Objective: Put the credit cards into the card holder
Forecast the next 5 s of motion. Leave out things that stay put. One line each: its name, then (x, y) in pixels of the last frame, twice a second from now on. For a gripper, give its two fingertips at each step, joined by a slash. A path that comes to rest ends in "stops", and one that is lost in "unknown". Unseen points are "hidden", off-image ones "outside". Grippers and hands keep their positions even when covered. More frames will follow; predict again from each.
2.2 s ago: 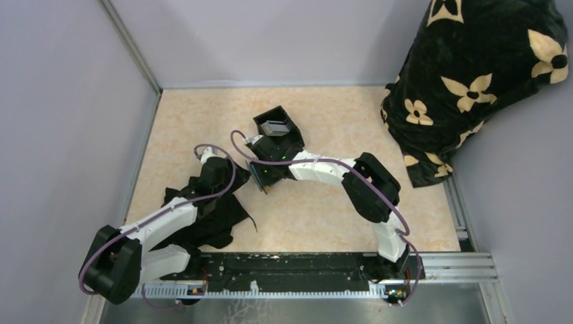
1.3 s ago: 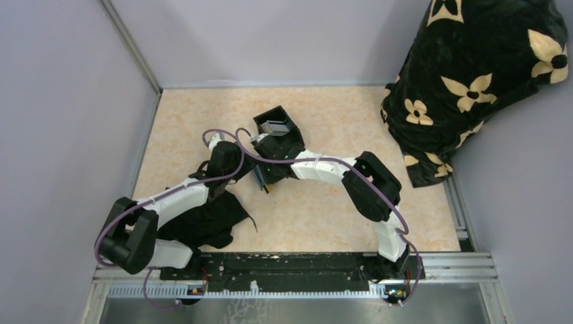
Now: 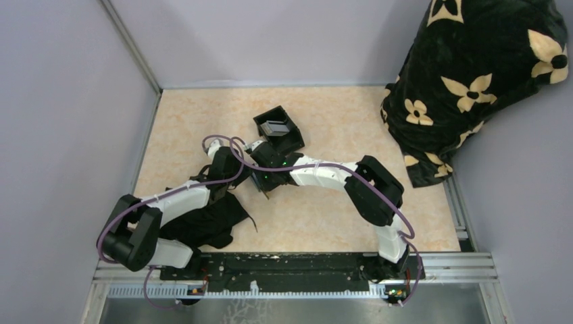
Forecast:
blue card holder: (271, 175) (271, 175) (271, 176) (284, 177) (287, 178) stops
gold credit card with black stripe: (264, 187) (268, 186) (272, 184) (290, 179) stops
robot's left gripper: (245, 172)/(252, 167) (244, 175)/(246, 173) (256, 173)/(256, 173) (272, 173)/(272, 173) (275, 175)/(275, 175) stops
robot's right gripper: (263, 187)/(263, 187) (264, 187)/(264, 186) (273, 183)/(274, 182) (290, 178)/(290, 178) stops

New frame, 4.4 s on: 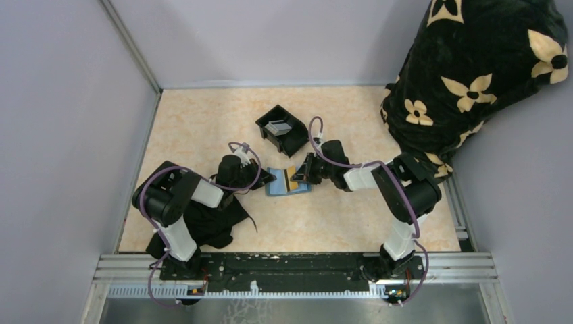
robot's right gripper: (291, 178)/(292, 178) (290, 178)/(291, 178) (290, 178)/(290, 178) (289, 180)/(289, 180) (288, 182)/(288, 182) (286, 182)/(286, 182) (279, 181)/(284, 183) (281, 181)/(287, 182) (282, 179)/(291, 178) (286, 179)/(296, 177) (289, 178)/(299, 176)

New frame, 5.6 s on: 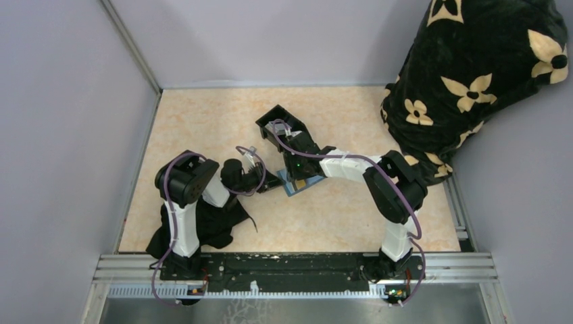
robot's right gripper: (289, 178)/(299, 176) (287, 179)/(301, 175) (289, 178)/(305, 174) (291, 178)/(307, 174) (288, 179)/(303, 175) (286, 179)/(300, 176) (288, 178)/(302, 176) (294, 176)/(307, 174) (307, 187)/(309, 186) (308, 189)/(309, 189) (305, 192)/(306, 192)

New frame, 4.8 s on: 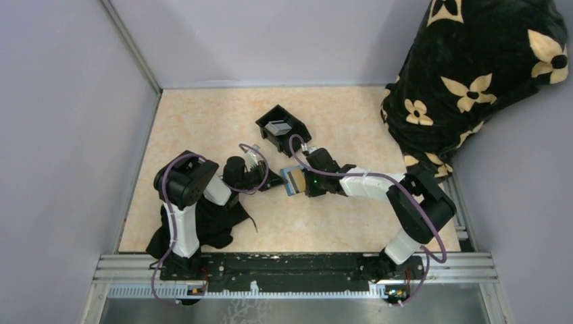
robot's right gripper: (306, 192)/(307, 192) (304, 191)/(305, 190) (303, 190)/(304, 189) (301, 188)/(301, 187) (301, 188)/(302, 188) (300, 188)/(307, 186) (297, 183)/(306, 180) (295, 179)/(304, 176) (295, 178)/(305, 175) (292, 177)/(302, 174) (291, 176)/(301, 173)

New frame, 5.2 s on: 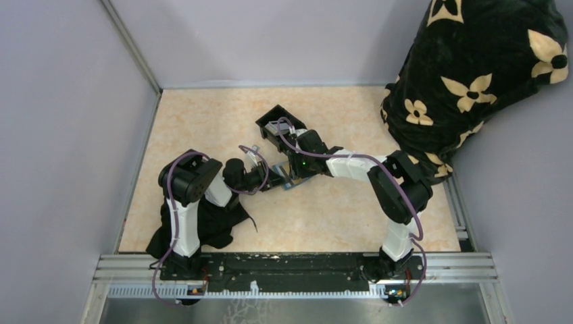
blue card holder: (295, 171) (294, 171) (293, 172) (292, 172) (292, 173) (293, 173) (304, 178) stops
gold credit card with black stripe: (292, 173) (290, 173) (289, 173) (287, 173) (287, 173) (288, 173) (298, 180) (302, 182) (303, 181) (301, 179) (300, 177)
robot's left gripper: (287, 181)/(289, 180) (287, 181)/(289, 180) (288, 181)/(289, 180) (288, 181)/(290, 181) (289, 182)/(290, 181) (289, 182)/(289, 182) (294, 185)/(295, 185) (304, 192)/(304, 192) (305, 186)/(311, 186) (302, 185)/(309, 186) (292, 182)/(303, 182)
robot's right gripper: (290, 176)/(299, 173) (289, 177)/(296, 175) (286, 175)/(294, 174) (285, 175)/(292, 174) (284, 176)/(292, 174) (284, 176)/(292, 175) (290, 175)/(298, 174) (301, 173)/(308, 172) stops

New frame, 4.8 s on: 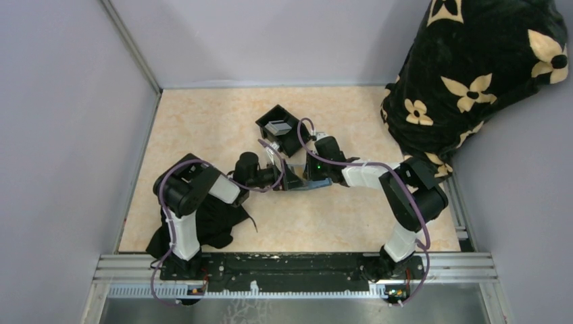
robot's left gripper: (296, 184)/(305, 183) (281, 179)/(296, 177) (268, 179)/(286, 176) (248, 171)/(268, 165) (225, 171)/(244, 159) (221, 173)/(240, 160) (223, 171)/(241, 157) stops
robot's right gripper: (304, 175)/(307, 175) (304, 174)/(306, 174) (303, 171)/(307, 171) (298, 150)/(315, 145) (293, 111)/(314, 104) (270, 109)/(283, 102) (269, 132)/(281, 124) (271, 128)/(283, 122) stops

